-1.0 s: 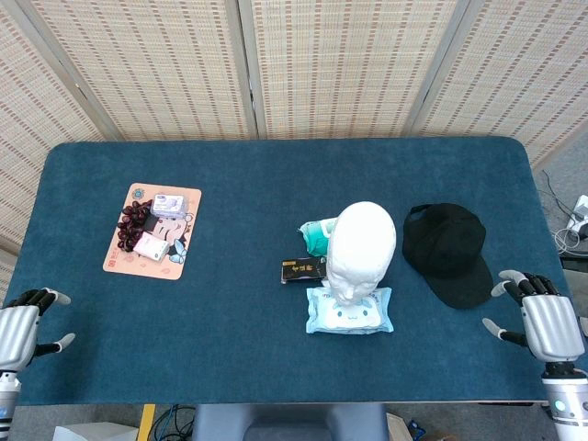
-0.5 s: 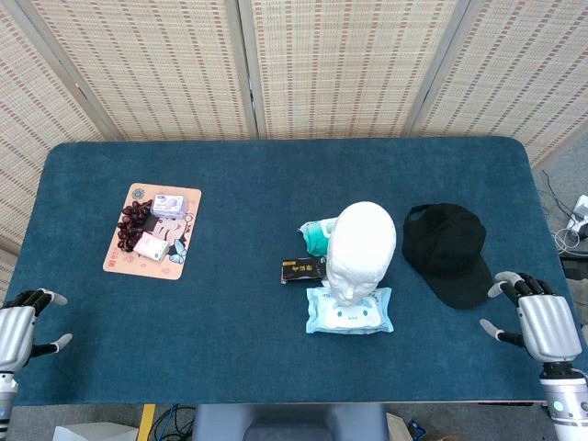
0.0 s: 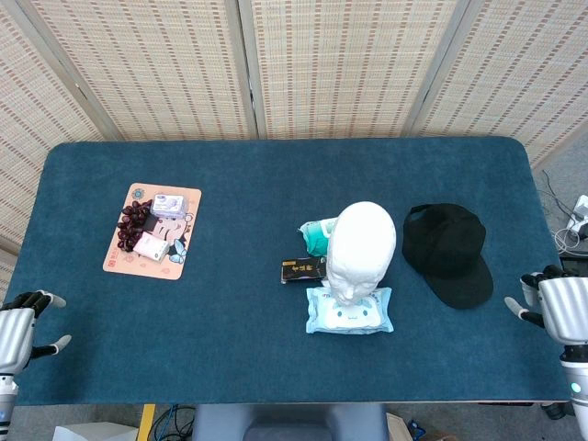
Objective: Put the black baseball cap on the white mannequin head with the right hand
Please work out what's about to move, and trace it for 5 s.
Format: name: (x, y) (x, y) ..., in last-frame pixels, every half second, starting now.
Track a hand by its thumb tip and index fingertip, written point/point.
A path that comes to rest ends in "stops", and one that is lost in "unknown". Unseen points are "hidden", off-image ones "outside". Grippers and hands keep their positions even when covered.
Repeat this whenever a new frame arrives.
black baseball cap: (447, 253) (447, 253) (447, 253) (447, 253) (447, 253) (445, 251) (442, 243) (438, 229) (435, 216) (455, 206) (459, 200)
right hand: (505, 299)/(530, 304) (514, 296)/(534, 302) (501, 306)/(515, 303) (487, 307)/(498, 301) (480, 308)/(489, 299) (475, 305)/(482, 294) (469, 294)/(477, 283) (463, 278)/(471, 264) (461, 262)/(468, 253) (460, 250)/(469, 247) (462, 241)/(472, 239)

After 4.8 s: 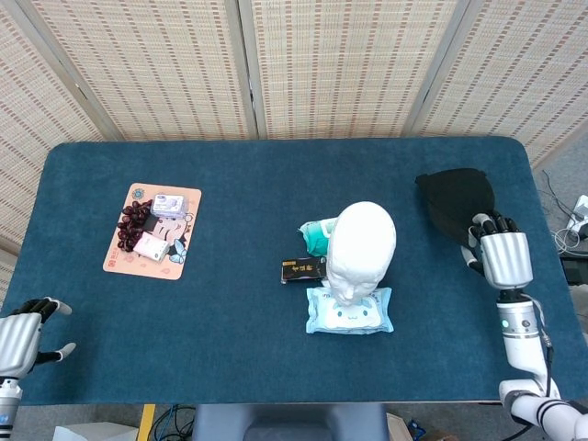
black baseball cap: (458, 204) (461, 195) (460, 184) (436, 168) (391, 188) (376, 209) (369, 233) (363, 253) (361, 264) stops
right hand: (462, 247)/(472, 244) (462, 233)/(473, 231) (458, 219)/(468, 218) (431, 210)/(439, 207) (395, 243)/(397, 240) (381, 270)/(382, 271) (375, 295)/(376, 299) (367, 315)/(369, 319) (360, 327)/(359, 329) (362, 327)/(361, 328) (376, 327)/(364, 306)

